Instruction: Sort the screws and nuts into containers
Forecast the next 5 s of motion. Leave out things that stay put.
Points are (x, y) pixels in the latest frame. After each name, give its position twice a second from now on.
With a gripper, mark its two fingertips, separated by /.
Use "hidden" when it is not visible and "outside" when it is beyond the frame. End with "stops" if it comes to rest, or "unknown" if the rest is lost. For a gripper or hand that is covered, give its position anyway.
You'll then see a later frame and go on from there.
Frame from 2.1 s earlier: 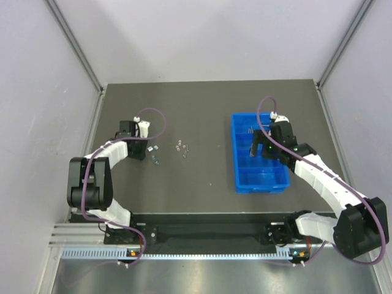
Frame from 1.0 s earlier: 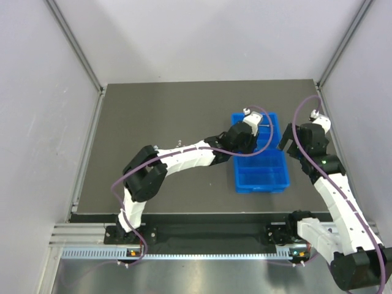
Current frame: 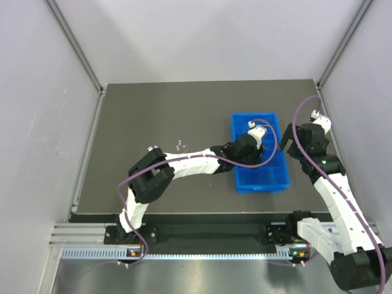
robot's left gripper: (252, 156)/(261, 161) (235, 128)/(257, 135) (147, 150)/(166, 141) (141, 153)/(155, 143) (142, 152)/(152, 145) (146, 149)/(150, 146) (148, 150)/(151, 148) (198, 136)/(202, 135) (253, 152)/(257, 153) (248, 154)/(263, 156) (205, 140)/(223, 139)
robot's right gripper: (283, 142)/(306, 151) (279, 142)/(302, 151) (263, 144)/(284, 149) (261, 145)/(282, 149) (261, 146)/(282, 150) (261, 146)/(282, 150) (262, 143)/(284, 148) (272, 140)/(294, 147) (283, 140)/(306, 149) (284, 140)/(307, 149) (279, 141)/(301, 149)

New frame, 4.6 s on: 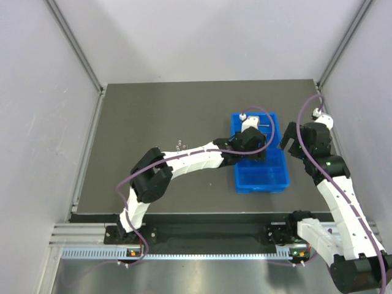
robot's left gripper: (249, 151)/(265, 153) (183, 140)/(200, 136) (149, 145)/(167, 145) (153, 146)/(166, 150) (152, 146)/(163, 151) (157, 146)/(161, 148) (153, 147)/(159, 150) (155, 149)/(158, 150) (189, 140)/(192, 142) (254, 152)/(257, 154) (253, 153)/(260, 157)
robot's right gripper: (283, 140)/(306, 149) (276, 141)/(299, 149) (272, 143)/(294, 150) (270, 143)/(292, 149) (269, 144)/(291, 150) (269, 144)/(291, 150) (269, 144)/(291, 150) (270, 143)/(292, 150) (270, 143)/(292, 150) (275, 143)/(297, 150) (276, 144)/(299, 152)

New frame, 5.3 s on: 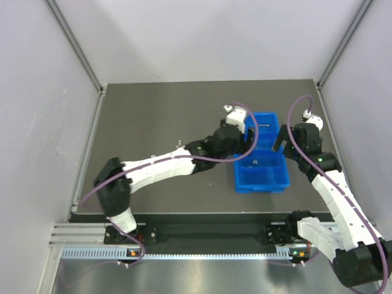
robot's left gripper: (237, 136)/(253, 141) (149, 158)/(168, 152) (144, 167)/(161, 162) (152, 159)/(168, 158) (151, 160)/(166, 161) (155, 161)/(164, 162) (156, 162)/(164, 163) (157, 163)/(161, 163) (182, 159)/(186, 160) (254, 152)/(258, 154) (254, 151)/(266, 156)

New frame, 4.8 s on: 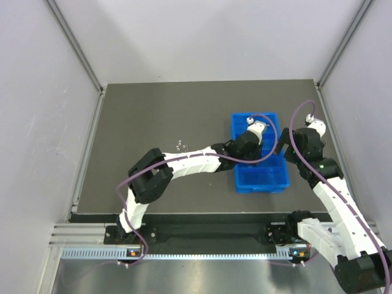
robot's left gripper: (256, 155)/(261, 156) (224, 137)/(244, 141) (143, 152)/(162, 145) (144, 163)/(159, 158) (147, 159)/(158, 156) (151, 157)/(157, 155) (153, 157)/(156, 156) (183, 152)/(187, 151) (251, 149)/(254, 149) (251, 152)/(264, 153) (179, 135)/(196, 130)
robot's right gripper: (278, 146)/(301, 155) (278, 147)/(301, 155) (274, 147)/(297, 154) (273, 147)/(296, 154) (273, 147)/(295, 154) (273, 147)/(295, 154) (273, 147)/(296, 154) (273, 147)/(296, 154) (277, 146)/(300, 154) (277, 147)/(300, 154) (253, 146)/(275, 148)

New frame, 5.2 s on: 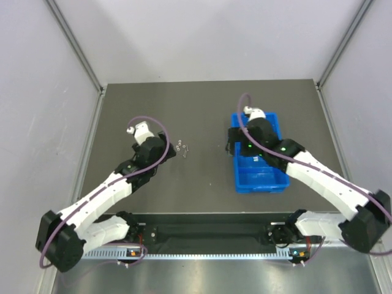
thin silver screw: (187, 148) (187, 148) hidden hidden hidden hidden (252, 146) (253, 146) (254, 146) hidden hidden
robot's left gripper: (155, 152)/(171, 145) (146, 157)/(163, 149) (145, 157)/(162, 149) (133, 138)/(151, 126) (116, 130)/(132, 115) (124, 128)/(140, 115) (133, 129)/(148, 117) (136, 127)/(150, 115) (136, 128)/(149, 116) stops
robot's right gripper: (227, 148)/(249, 146) (191, 140)/(201, 138) (186, 146)/(193, 144) (187, 149)/(193, 146) (190, 147)/(191, 147) (198, 148)/(198, 148) (244, 116)/(245, 116) (258, 131)/(258, 131) (252, 135)/(267, 137) (190, 139)/(210, 135) (187, 152)/(202, 148)

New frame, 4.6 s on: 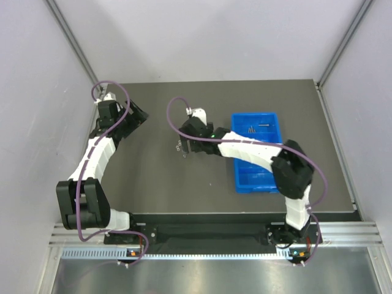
thin silver screw: (184, 153) hidden hidden hidden (180, 152) (182, 152) hidden hidden (251, 146) hidden hidden
robot's right gripper: (186, 147)/(205, 142) (185, 149)/(199, 146) (186, 152)/(196, 150) (186, 153)/(195, 151) (187, 153)/(194, 151) (195, 156)/(196, 155) (200, 153)/(201, 153) (247, 126)/(248, 126) (255, 136)/(260, 137) (210, 136)/(226, 133) (195, 155)/(205, 150)

